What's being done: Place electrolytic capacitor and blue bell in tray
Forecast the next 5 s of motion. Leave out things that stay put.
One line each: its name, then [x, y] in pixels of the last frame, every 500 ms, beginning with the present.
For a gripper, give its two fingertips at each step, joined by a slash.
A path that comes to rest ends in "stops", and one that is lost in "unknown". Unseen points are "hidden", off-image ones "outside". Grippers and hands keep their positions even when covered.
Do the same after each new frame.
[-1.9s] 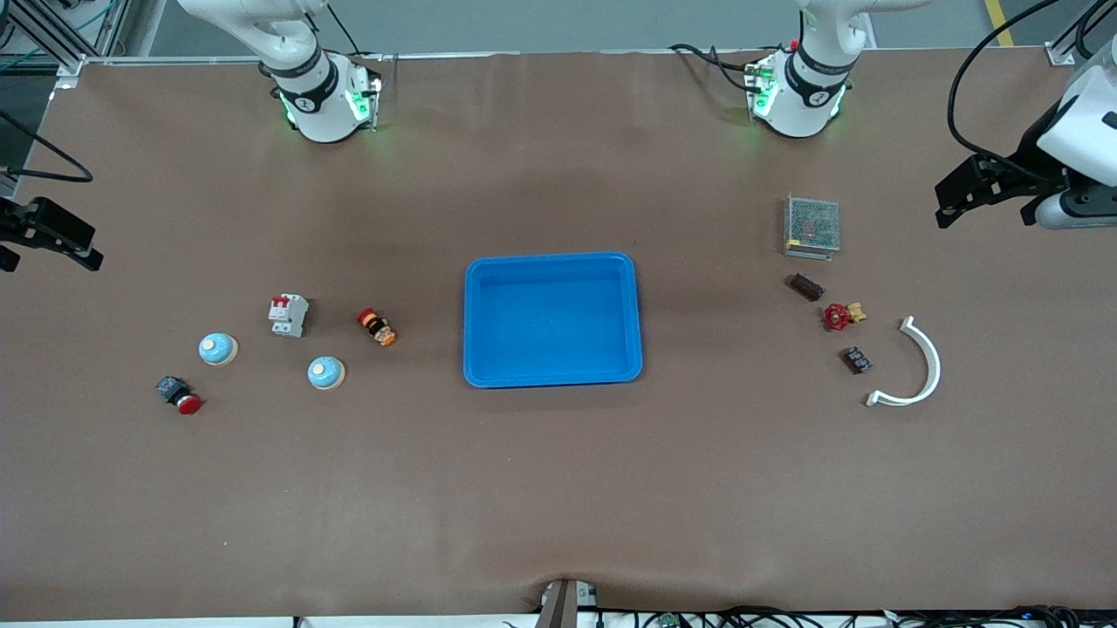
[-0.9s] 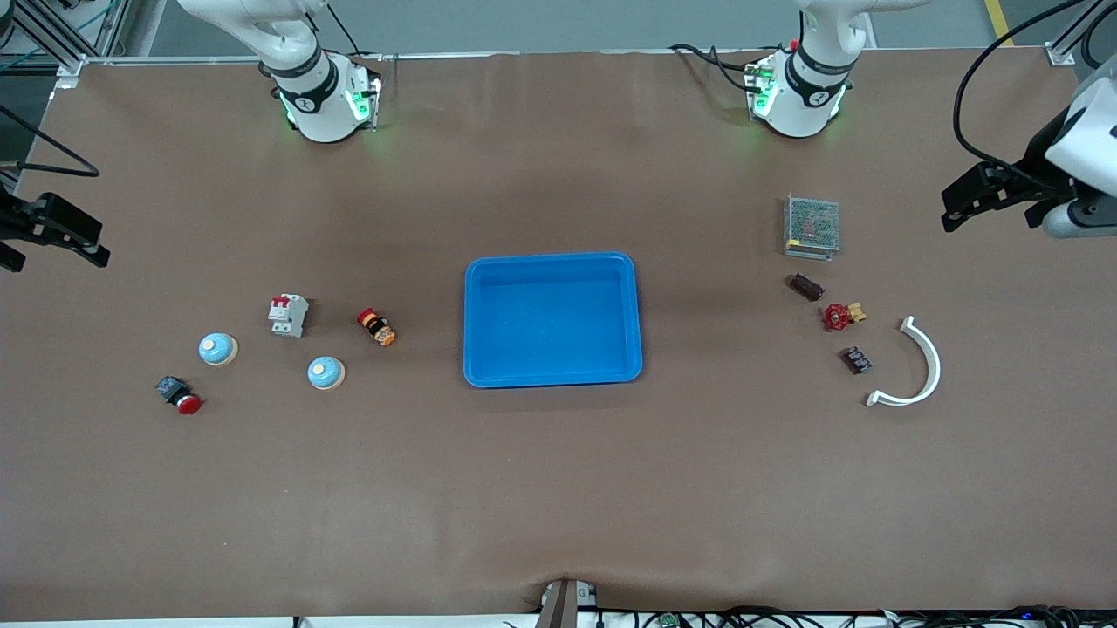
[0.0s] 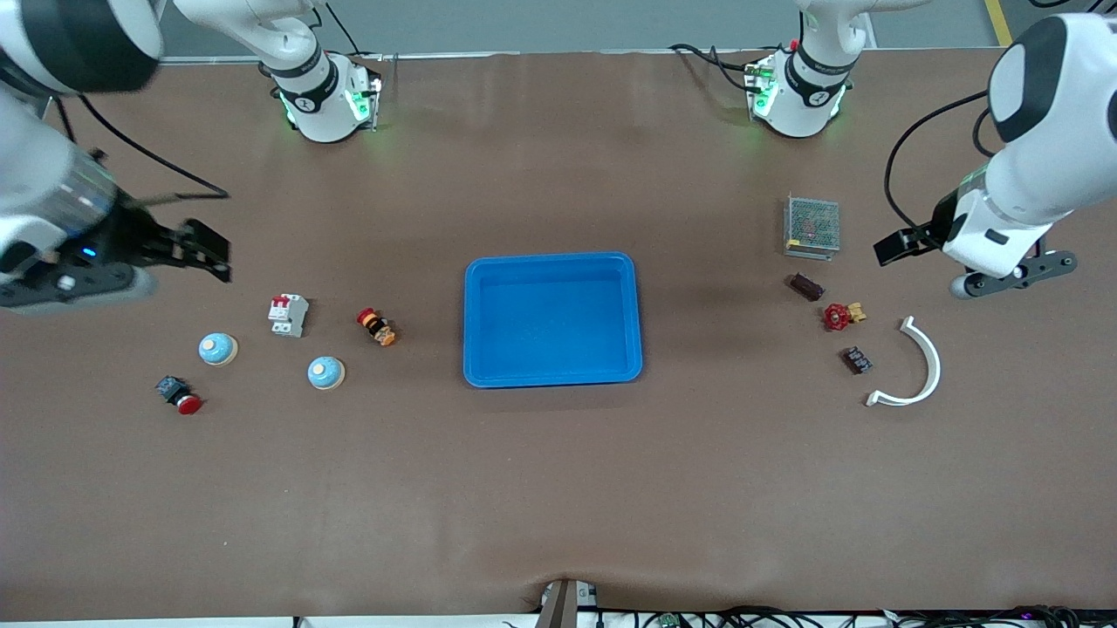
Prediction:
dark brown electrolytic capacitor: [805, 286] [805, 286] [805, 286] [805, 286] [805, 286] [805, 286] [805, 286] [805, 291] [790, 306] [724, 311] [660, 316]
robot's left gripper: [883, 259]/[942, 243] [850, 273]/[898, 250] [826, 282]/[866, 255] [814, 293]/[846, 263] [802, 301]/[829, 271] [797, 300]/[817, 277] [794, 298]/[811, 278] [798, 298]/[807, 289] [785, 315]/[793, 304] [724, 318]/[731, 306] [650, 323]/[655, 310]
robot's right gripper: [152, 288]/[224, 276] [232, 341]/[293, 332] [241, 351]/[296, 336] [251, 355]/[303, 338] [262, 357]/[310, 338] [279, 365]/[325, 347] [293, 372]/[338, 354] [297, 376]/[340, 358] stops

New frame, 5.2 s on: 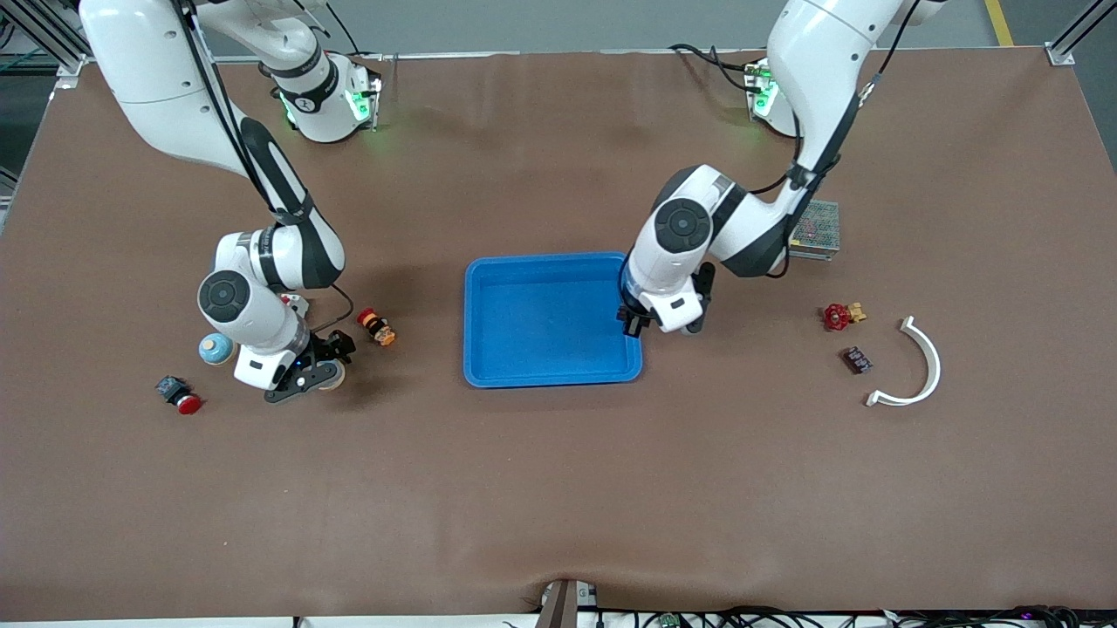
light blue bell: [326, 372] [326, 372] [326, 372] [326, 372] [331, 365] [342, 354] [414, 329] [464, 308] [491, 298] [506, 291] [512, 289]
dark brown electrolytic capacitor: [632, 318] [606, 307] [600, 300] stops
robot's left gripper: [628, 324]/[632, 310] [603, 311]/[607, 297] [598, 302]/[600, 289] [597, 306]/[598, 288] [604, 326]/[607, 283] [655, 356]/[658, 310] [731, 370]/[741, 321] [797, 370]/[818, 326] [843, 367]/[873, 331] [853, 369]/[880, 342] [845, 370]/[865, 350]
robot's right gripper: [303, 379]/[346, 360] [303, 382]/[345, 362] [309, 383]/[343, 366] [311, 383]/[341, 368] [311, 380]/[342, 366] [326, 358]/[360, 349] [404, 324]/[439, 322] [446, 306]/[481, 307] [474, 294]/[508, 296] [486, 287]/[519, 289] [490, 293]/[521, 294]

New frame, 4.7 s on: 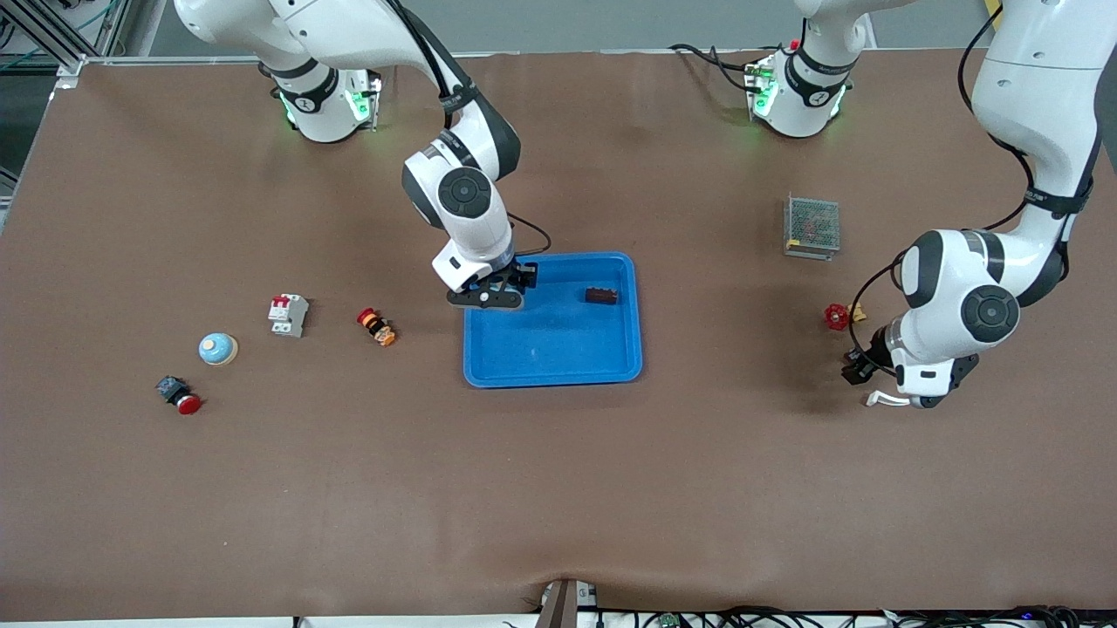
black electrolytic capacitor: [857, 361] [857, 361] [857, 361] [823, 367] [778, 375] [725, 379] [653, 365] [614, 350] [606, 343] stops
robot's left gripper: [849, 371]/[874, 346] [846, 368]/[863, 351] [843, 369]/[855, 359] [828, 388]/[840, 377] [774, 394]/[784, 381] [721, 387]/[730, 373] [646, 372]/[652, 357] [604, 353]/[608, 337] [600, 348]/[603, 332] [602, 358]/[608, 324] [628, 385]/[643, 341]
robot's right gripper: [489, 288]/[522, 289] [492, 293]/[523, 294] [502, 286]/[533, 287] [503, 285]/[534, 285] [496, 284]/[539, 284] [465, 288]/[511, 287] [364, 315]/[414, 303] [243, 345]/[292, 321] [168, 352]/[215, 322] [144, 363]/[189, 330] [163, 373]/[204, 341]

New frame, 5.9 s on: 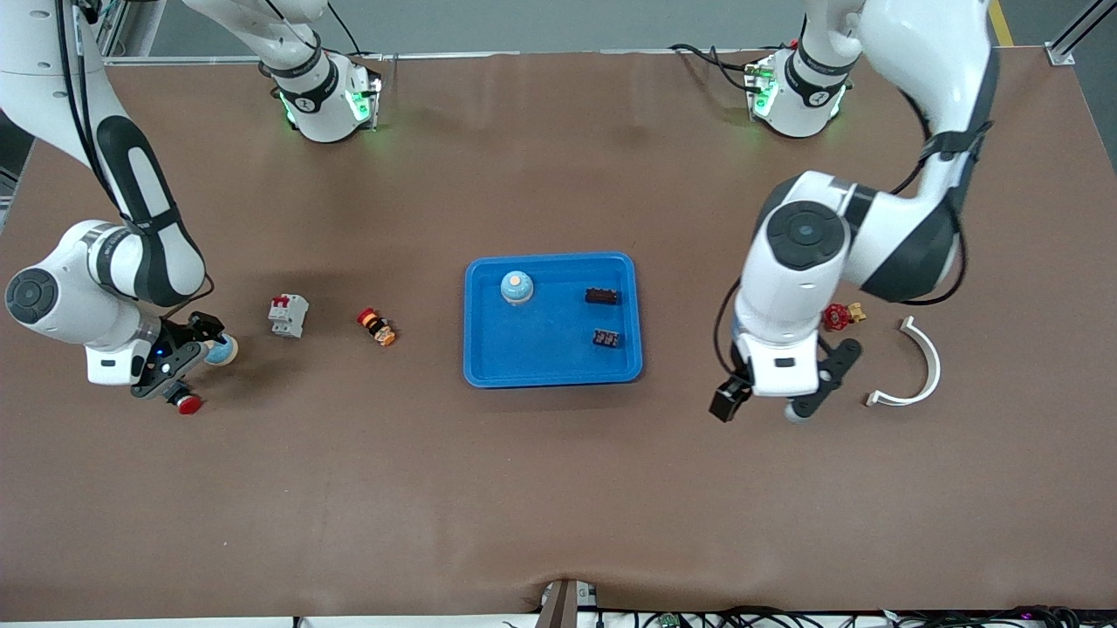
light blue bell: [216, 349] [216, 349] [216, 349] [216, 349] [216, 349] [216, 349] [216, 349] [218, 352] [277, 347] [377, 339] [454, 342]
robot's left gripper: [729, 414]/[765, 373] [800, 397]/[849, 363] [858, 353]/[919, 326] [926, 283]/[1001, 269] [939, 249]/[1018, 242] [949, 227]/[1026, 221] [946, 227]/[1021, 221] [942, 226]/[1018, 221] [940, 227]/[1015, 222] [931, 232]/[1006, 228] [929, 232]/[1004, 229]
robot's right gripper: [182, 372]/[220, 342] [184, 366]/[221, 336] [194, 363]/[231, 333] [198, 364]/[235, 335] [201, 364]/[235, 337] [207, 362]/[232, 342] [210, 362]/[235, 341] [195, 360]/[225, 339] [249, 354]/[287, 342] [363, 336]/[401, 333] [439, 337]/[475, 338]

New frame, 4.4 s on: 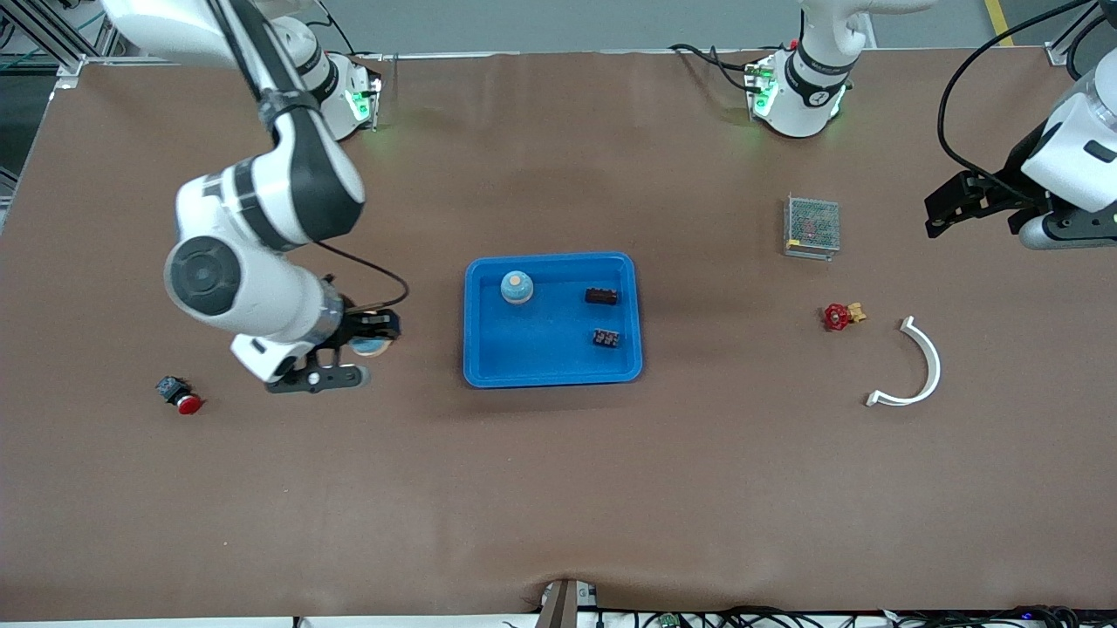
light blue bell: [368, 338] [446, 341] [496, 343] [506, 341] [513, 337] stops
robot's left gripper: [932, 232]/[1007, 228] [929, 232]/[1004, 229] [929, 233]/[1004, 230] [929, 233]/[1003, 230] [927, 233]/[1002, 230] [921, 234]/[995, 231] [916, 237]/[989, 235] stops
robot's right gripper: [352, 337]/[390, 333] [430, 337]/[467, 337] [483, 343]/[517, 344] [491, 344]/[523, 344] [498, 338]/[529, 336] [502, 336]/[533, 334] [503, 336]/[533, 334] [496, 336]/[540, 332] [474, 288]/[525, 284] [406, 219]/[466, 216] [250, 177]/[319, 171]

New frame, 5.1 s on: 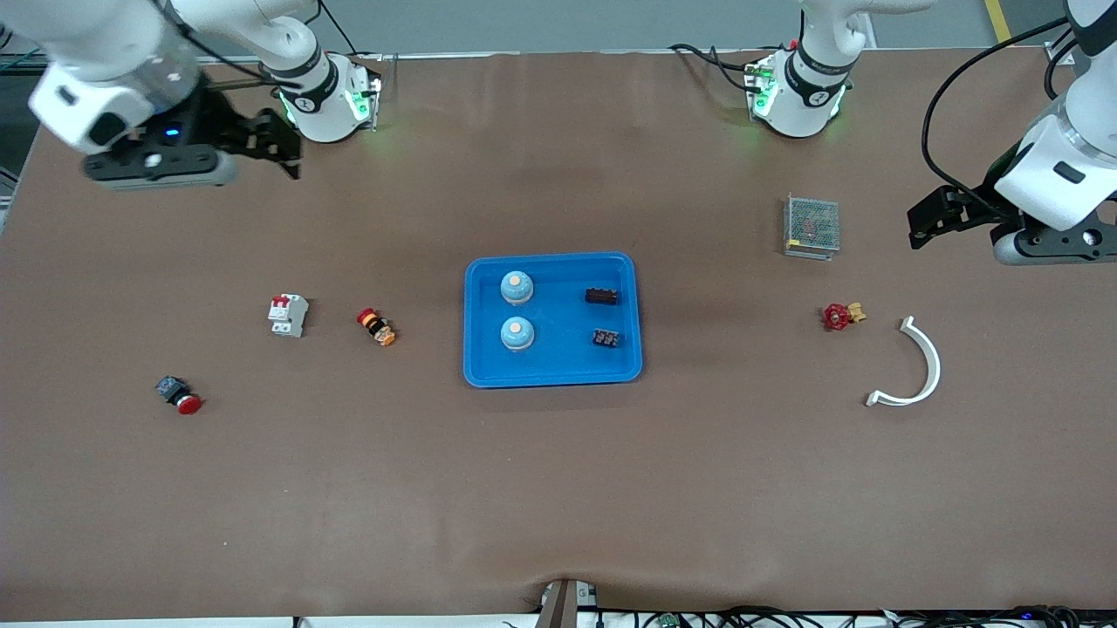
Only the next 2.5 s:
robot's right gripper: [227, 180]/[297, 173] [113, 210]/[185, 209] [47, 239]/[121, 239] [41, 242]/[114, 242] [36, 242]/[111, 242] [25, 241]/[102, 241]

